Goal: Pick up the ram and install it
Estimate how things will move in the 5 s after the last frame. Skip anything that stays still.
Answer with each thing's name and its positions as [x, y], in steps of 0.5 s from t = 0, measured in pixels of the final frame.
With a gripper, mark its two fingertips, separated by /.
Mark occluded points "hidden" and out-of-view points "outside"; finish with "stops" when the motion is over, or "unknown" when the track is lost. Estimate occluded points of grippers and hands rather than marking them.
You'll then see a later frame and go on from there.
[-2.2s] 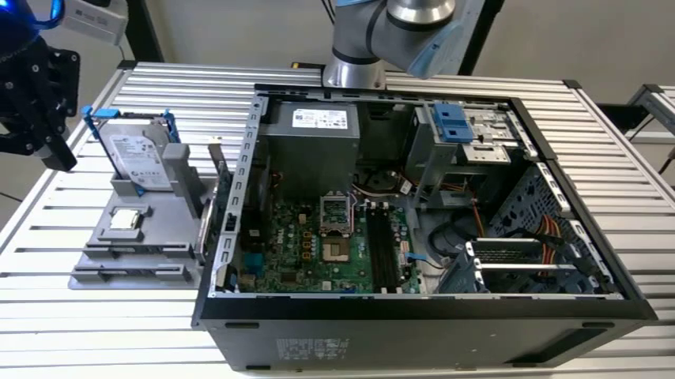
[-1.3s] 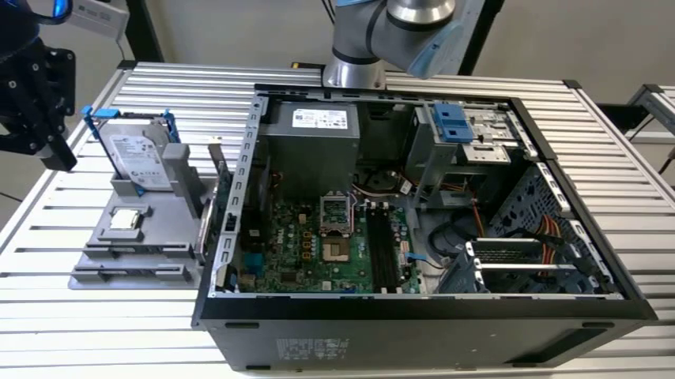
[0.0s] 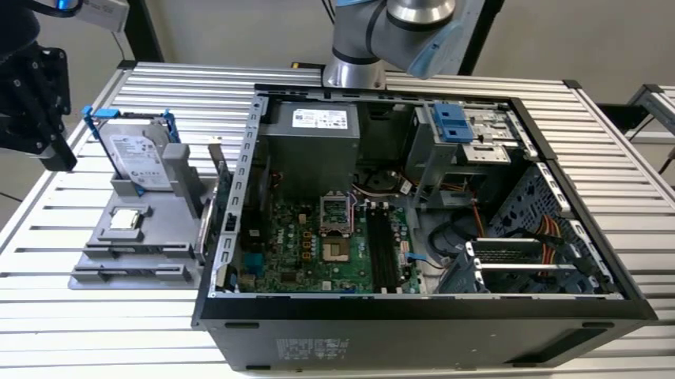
gripper: [63, 165]/[63, 165] [63, 166]/[63, 166] [63, 166]/[63, 166] [63, 166]/[63, 166] [68, 127]/[43, 190] [67, 128]/[45, 190] [67, 128]/[45, 190] [72, 128]/[42, 191] [75, 129]/[41, 192] stops

